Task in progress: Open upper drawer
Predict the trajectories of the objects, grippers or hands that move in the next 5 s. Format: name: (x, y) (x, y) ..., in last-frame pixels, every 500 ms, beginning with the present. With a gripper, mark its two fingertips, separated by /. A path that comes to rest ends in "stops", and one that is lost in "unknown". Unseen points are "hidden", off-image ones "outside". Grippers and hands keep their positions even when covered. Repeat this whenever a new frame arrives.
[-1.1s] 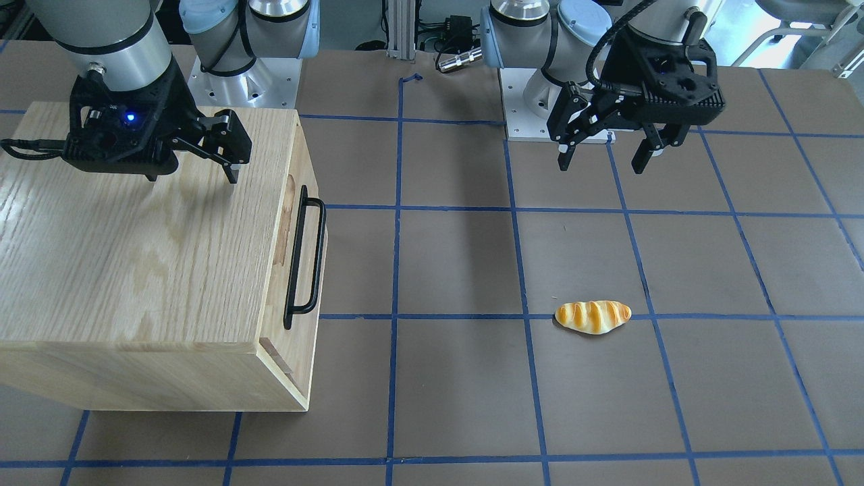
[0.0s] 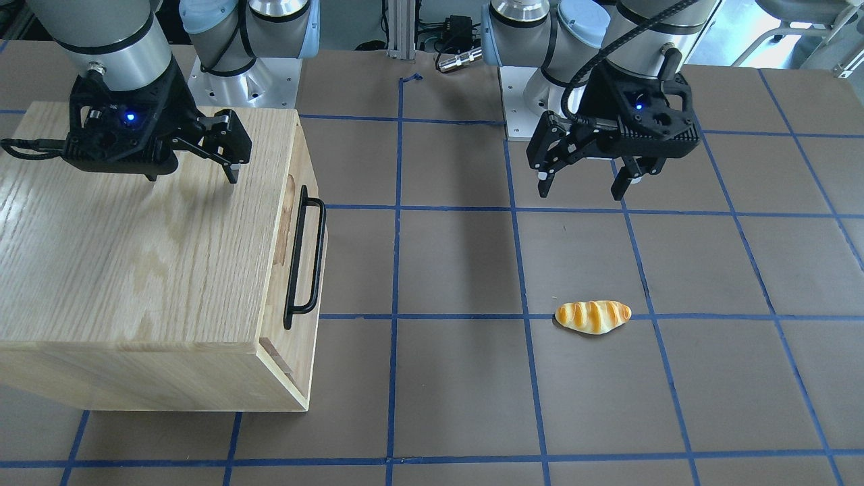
wooden upper drawer with black handle: (178, 252) (178, 252) (178, 252) (178, 252) (178, 252) (178, 252) (178, 252) (178, 252) (179, 252) (196, 252) (212, 252)
robot's left gripper: (614, 192)/(545, 191) (553, 217)/(488, 219) (446, 238)/(389, 248) (392, 244)/(338, 258) (372, 241)/(317, 253) (371, 244)/(313, 251) (372, 247)/(314, 251) (373, 250)/(315, 251) (379, 254)/(320, 251) (390, 257)/(332, 252) (408, 256)/(350, 250)

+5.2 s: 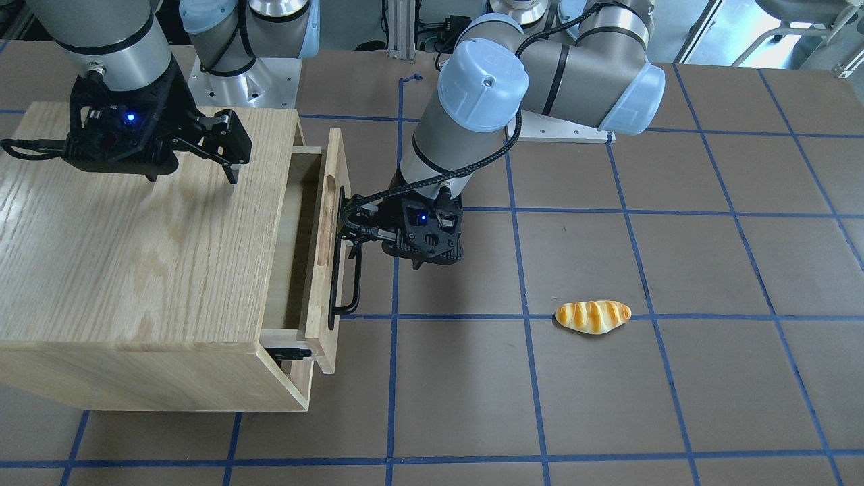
wooden upper drawer with black handle: (219, 252) (247, 252) (275, 252) (297, 252) stops
robot's left gripper: (416, 257)/(358, 251) (437, 256)/(379, 249) (469, 251)/(413, 241) (493, 252)/(436, 241) (507, 250)/(451, 239) (543, 231)/(485, 221) (626, 173)/(558, 168) (639, 152)/(569, 147) stops

